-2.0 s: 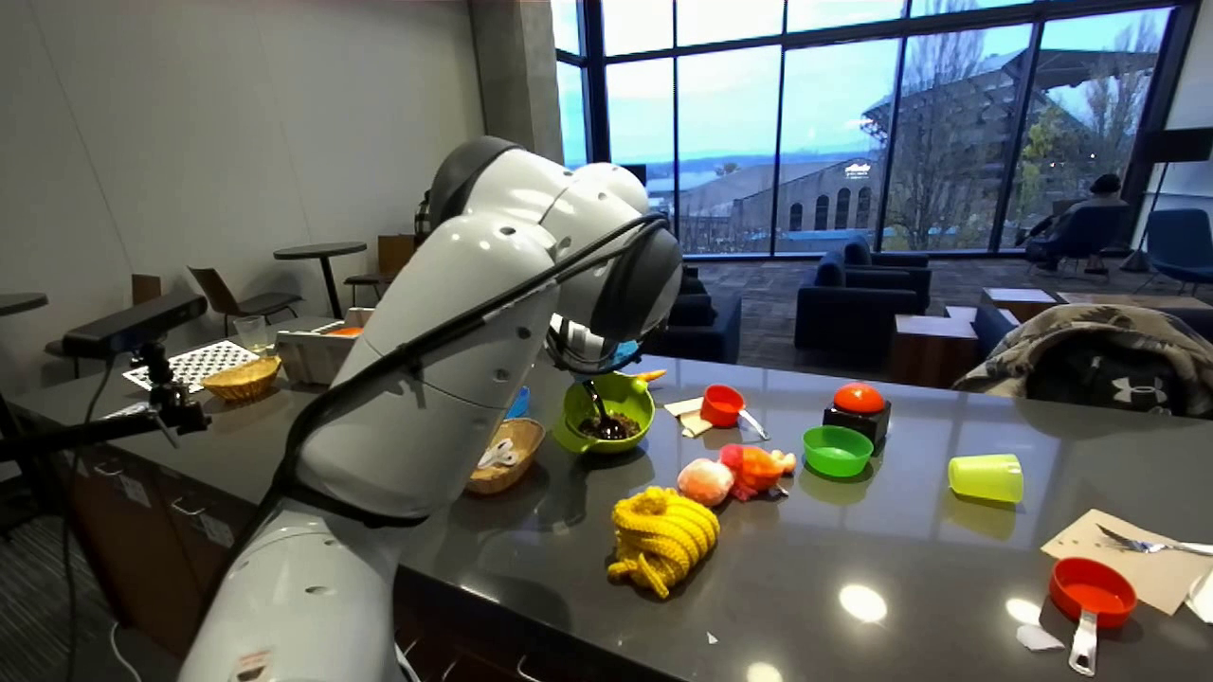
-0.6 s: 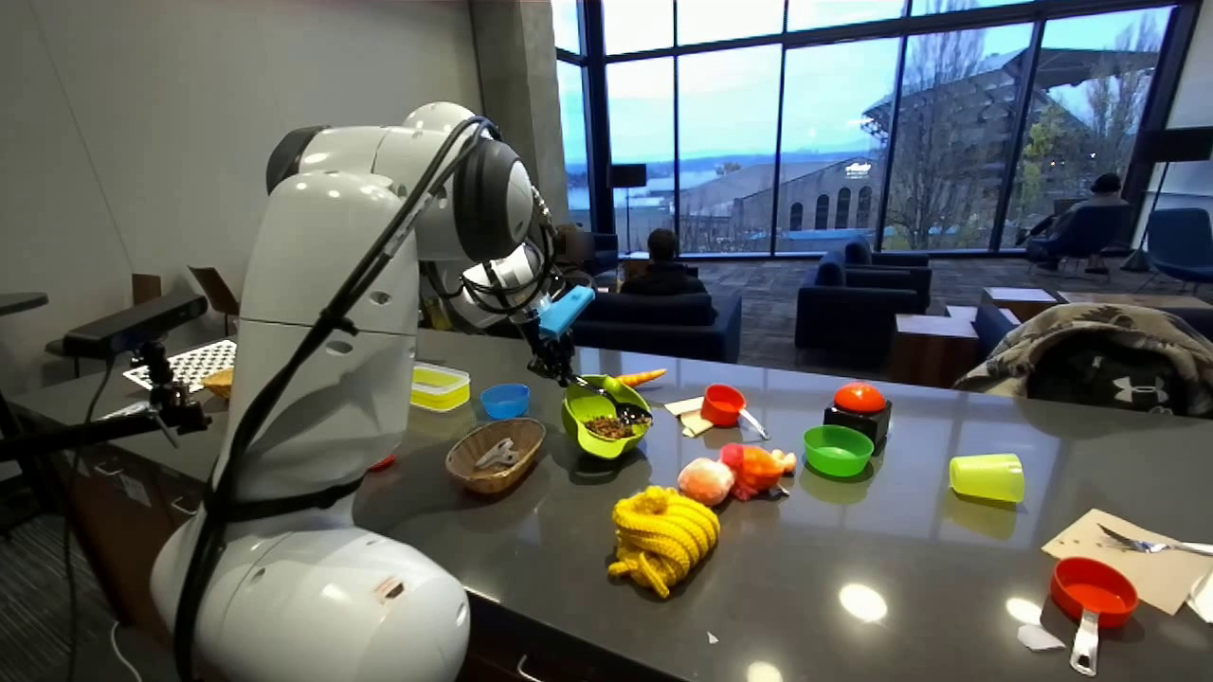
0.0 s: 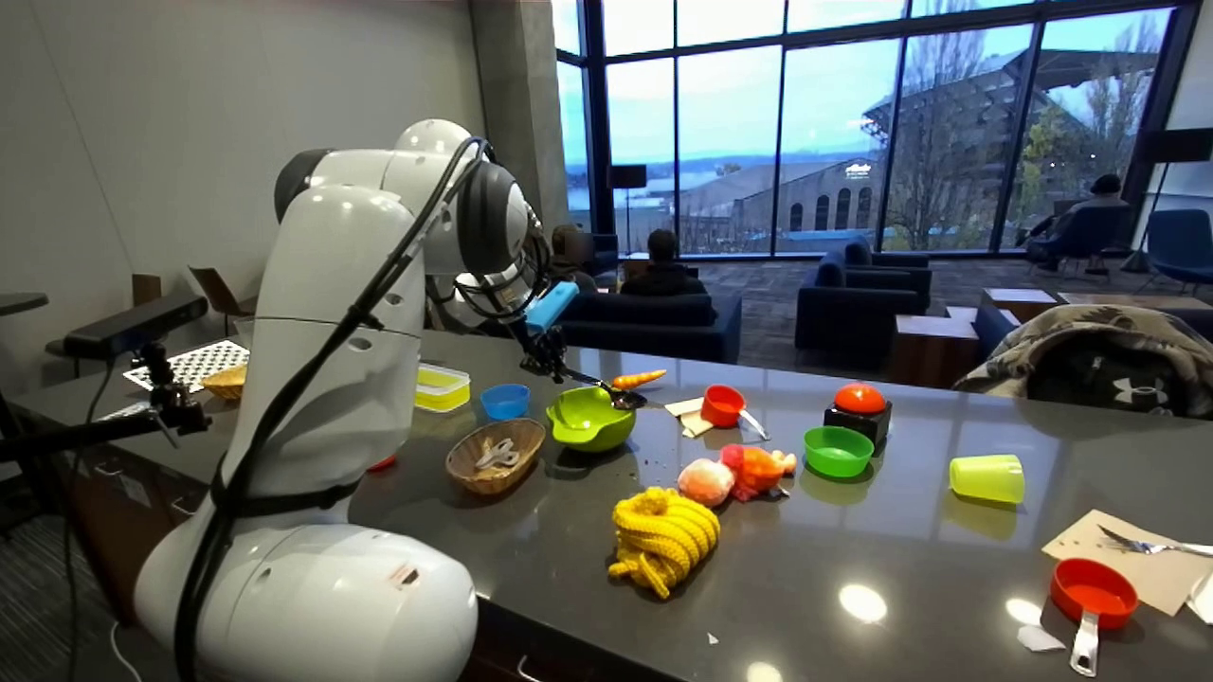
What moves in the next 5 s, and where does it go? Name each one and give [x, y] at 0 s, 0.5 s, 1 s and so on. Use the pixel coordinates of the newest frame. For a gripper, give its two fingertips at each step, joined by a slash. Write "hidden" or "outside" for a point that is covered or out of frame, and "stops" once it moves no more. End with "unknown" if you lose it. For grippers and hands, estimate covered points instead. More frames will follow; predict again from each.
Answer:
black spoon: [603, 388] [611, 390] [622, 383] [626, 379] [629, 376] [635, 372] [658, 356] [672, 360] [696, 362] [718, 360] [738, 359]
gripper: [567, 373]/[562, 380] [578, 378]/[573, 384] [588, 372]/[584, 378] [585, 345]/[580, 351] [582, 349]/[577, 353] [598, 352]/[592, 356] [624, 334]/[618, 339] [641, 332]/[635, 336] [664, 331]/[657, 335] [689, 326]/[682, 330] [706, 320]/[700, 324]

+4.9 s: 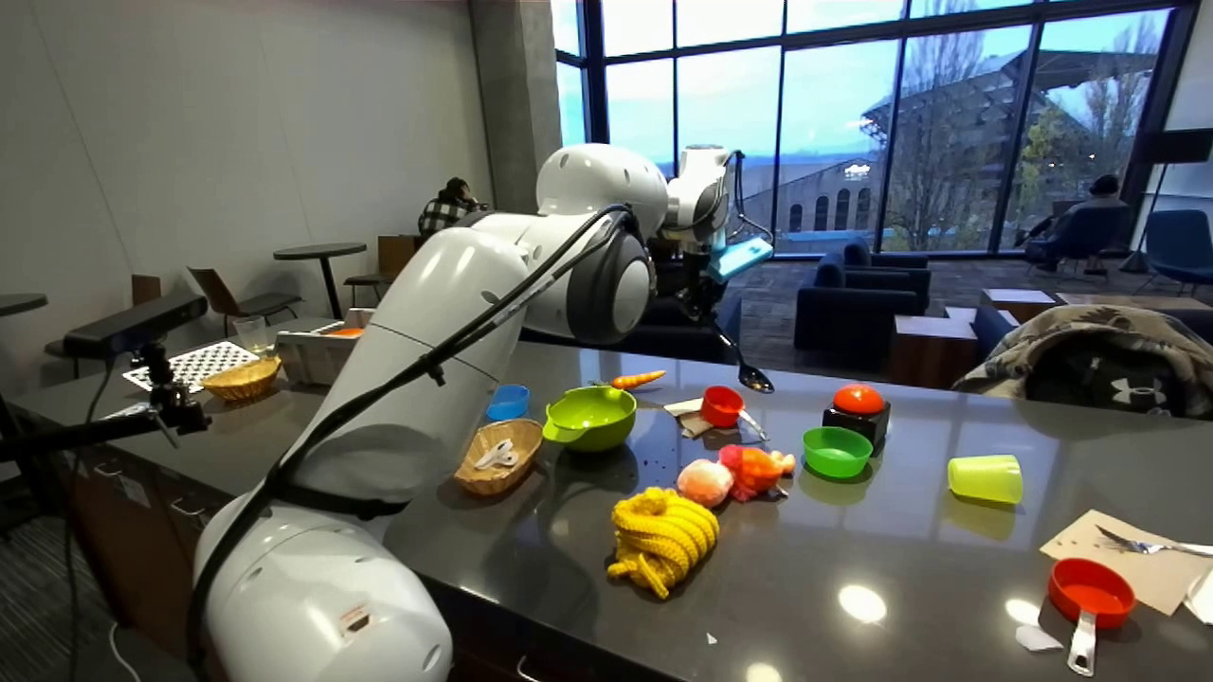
black spoon: [737, 358] [745, 363] [752, 368] [761, 372] [775, 374] [784, 375] [789, 379] [783, 376] [781, 372] [792, 371] [810, 374]
gripper: [706, 320]/[699, 325] [705, 323]/[698, 328] [714, 335]/[707, 340] [734, 336]/[726, 340] [749, 338]/[742, 342] [757, 336]/[749, 341] [766, 335]/[757, 338] [769, 334]/[760, 336] [765, 320]/[755, 322] [781, 322]/[771, 324] [801, 326]/[792, 329]

